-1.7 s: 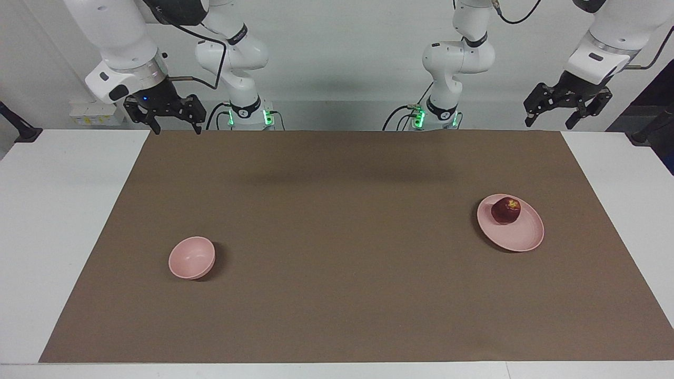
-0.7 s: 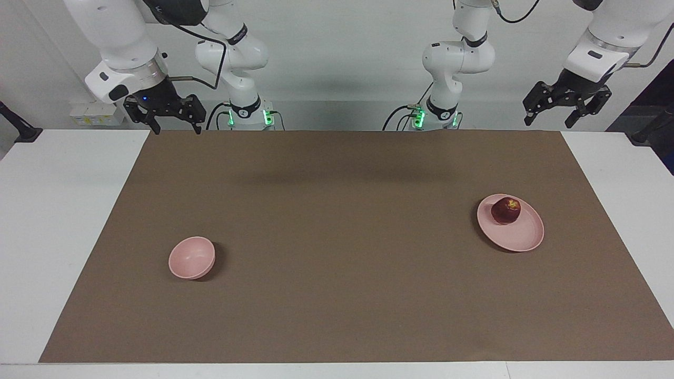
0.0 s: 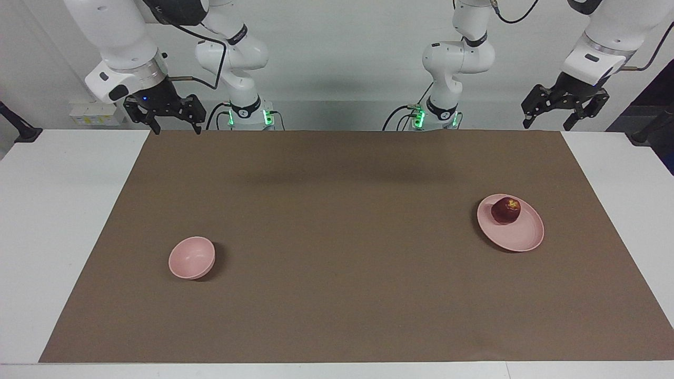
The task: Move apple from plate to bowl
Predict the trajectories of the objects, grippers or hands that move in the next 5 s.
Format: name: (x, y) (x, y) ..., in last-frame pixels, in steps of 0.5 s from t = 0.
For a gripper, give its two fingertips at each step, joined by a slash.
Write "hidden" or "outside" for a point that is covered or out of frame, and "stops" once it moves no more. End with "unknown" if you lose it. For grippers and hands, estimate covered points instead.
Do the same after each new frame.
red apple: (506, 211) (506, 211) (506, 211) (506, 211) (506, 211) (506, 211) (512, 215) (491, 213) (448, 206) (407, 199) (376, 192)
robot's left gripper: (528, 126)/(566, 127) (516, 151)/(552, 152) (504, 177)/(537, 180) (501, 201)/(532, 203) (498, 211)/(527, 212) (494, 211)/(520, 212) (502, 216)/(527, 217) (485, 213)/(510, 215) (431, 204)/(452, 210) (400, 195)/(416, 203) (366, 186)/(382, 196)
robot's right gripper: (159, 131)/(197, 131) (159, 131)/(197, 131) (159, 131)/(197, 131) (159, 131)/(197, 131) (159, 131)/(197, 131) (158, 134)/(195, 135) (183, 135)/(214, 138) (221, 136)/(245, 144) (260, 137)/(279, 149) (292, 155)/(305, 171) (323, 169)/(329, 190)

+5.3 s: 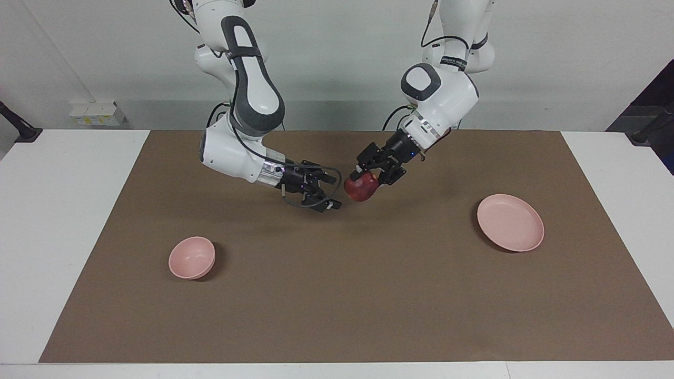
red apple: (360, 186) (353, 183) (353, 182) (353, 181) (352, 180) (330, 193) (291, 211) (255, 224) (213, 247) (187, 253) (192, 254)
robot's left gripper: (352, 180)/(368, 190) (345, 177)/(361, 188) (344, 176)/(360, 187) (344, 176)/(360, 187) (343, 170)/(362, 184) (371, 166)/(390, 180) (421, 176)/(448, 186) (487, 156)/(522, 163) (523, 119)/(563, 124) (527, 121)/(568, 125) (529, 120)/(570, 124)
robot's right gripper: (335, 183)/(340, 205) (347, 180)/(353, 202) (353, 173)/(359, 194) (354, 174)/(359, 193) (354, 174)/(359, 193) (331, 187)/(338, 203) (293, 211)/(303, 220) (250, 225)/(270, 229) (203, 252)/(231, 251) (175, 255)/(202, 256) (182, 256)/(208, 257)

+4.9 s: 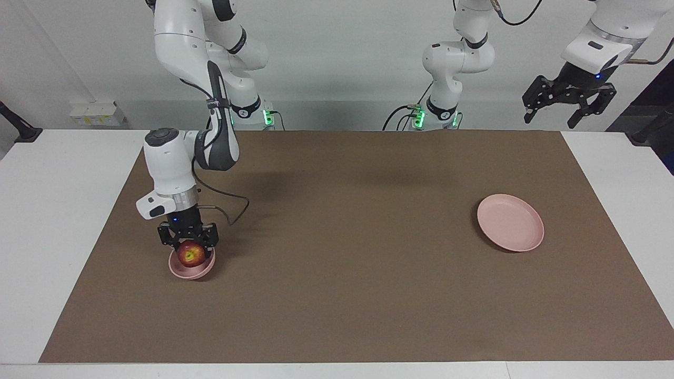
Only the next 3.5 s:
robot's right gripper: (181, 255)/(207, 256) (178, 257)/(209, 259) (171, 237)/(205, 238) (166, 209)/(201, 210) (162, 158)/(198, 159) (161, 131)/(197, 133) (153, 127)/(190, 129) (151, 130)/(189, 132)

